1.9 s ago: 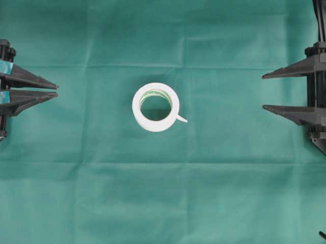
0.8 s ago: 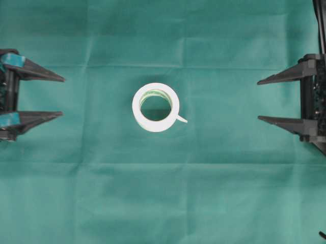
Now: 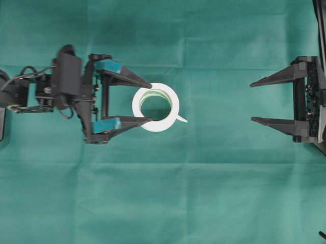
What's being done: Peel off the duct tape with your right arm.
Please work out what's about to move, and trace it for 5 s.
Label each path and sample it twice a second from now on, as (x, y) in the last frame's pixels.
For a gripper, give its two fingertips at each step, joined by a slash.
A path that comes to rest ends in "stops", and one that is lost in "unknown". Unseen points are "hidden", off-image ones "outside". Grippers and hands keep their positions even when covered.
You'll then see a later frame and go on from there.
white duct tape roll: (156, 107) (156, 107) (156, 107) (156, 107) (156, 107) (156, 107) (150, 104) (156, 101) (160, 97) (161, 95) (160, 94)
robot's left gripper: (150, 84)/(150, 125) (156, 98)/(155, 137) (155, 104)/(153, 140) (158, 111)/(157, 144) (159, 114)/(158, 145) (158, 114)/(158, 144) (155, 124)/(155, 131) (162, 123)/(162, 130) (170, 116)/(169, 125) (170, 116)/(170, 124) (168, 114)/(168, 122)
robot's right gripper: (254, 123)/(251, 86) (254, 123)/(251, 86) (254, 123)/(251, 86) (254, 123)/(251, 86) (254, 123)/(251, 86) (254, 123)/(251, 87) (254, 124)/(251, 88) (251, 125)/(248, 90) (242, 127)/(240, 93) (211, 127)/(209, 93) (188, 122)/(188, 89)

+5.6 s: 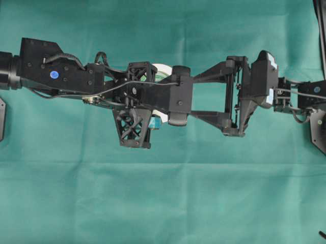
white duct tape roll: (159, 94) (159, 94) (159, 94) (159, 94) (159, 94) (158, 94) (152, 89) (153, 92) (154, 97) (154, 102) (155, 100)
robot's left gripper: (167, 114)/(166, 122) (167, 114)/(166, 122) (167, 114)/(166, 122) (166, 114)/(166, 122) (166, 114)/(166, 122) (166, 114)/(165, 122) (160, 108)/(160, 116) (161, 114)/(160, 122) (163, 121)/(162, 129) stops
robot's right gripper: (187, 113)/(190, 82) (190, 109)/(193, 82) (188, 105)/(190, 91) (187, 102)/(188, 99) (187, 106)/(187, 102) (184, 105)/(184, 104) (184, 108)/(184, 107) (184, 109)/(184, 108) (184, 100)/(184, 99) (184, 104)/(184, 102) (187, 108)/(187, 107)

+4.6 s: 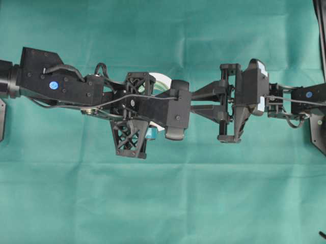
robot's right gripper: (184, 105)/(184, 104) (188, 109)/(188, 107) (189, 109)/(189, 107) (185, 112)/(185, 110) (184, 113)/(184, 111) (184, 113)/(184, 112) (184, 121)/(185, 104) (184, 113)/(185, 110) (186, 107)/(186, 107) (184, 108)/(184, 108) (187, 99)/(187, 99)

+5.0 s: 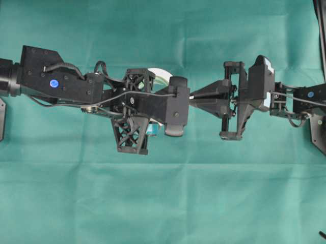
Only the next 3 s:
white duct tape roll: (154, 98) (154, 134) (159, 151) (176, 173) (190, 179) (201, 183) (206, 187)
robot's left gripper: (163, 122)/(162, 131) (156, 161)/(153, 169) (156, 180)/(151, 187) (161, 199)/(156, 205) (173, 208)/(166, 212) (185, 213)/(178, 217) (184, 213)/(178, 216)
robot's right gripper: (187, 99)/(187, 99) (188, 83)/(188, 83) (183, 71)/(183, 71) (177, 59)/(177, 59) (172, 57)/(172, 57) stops

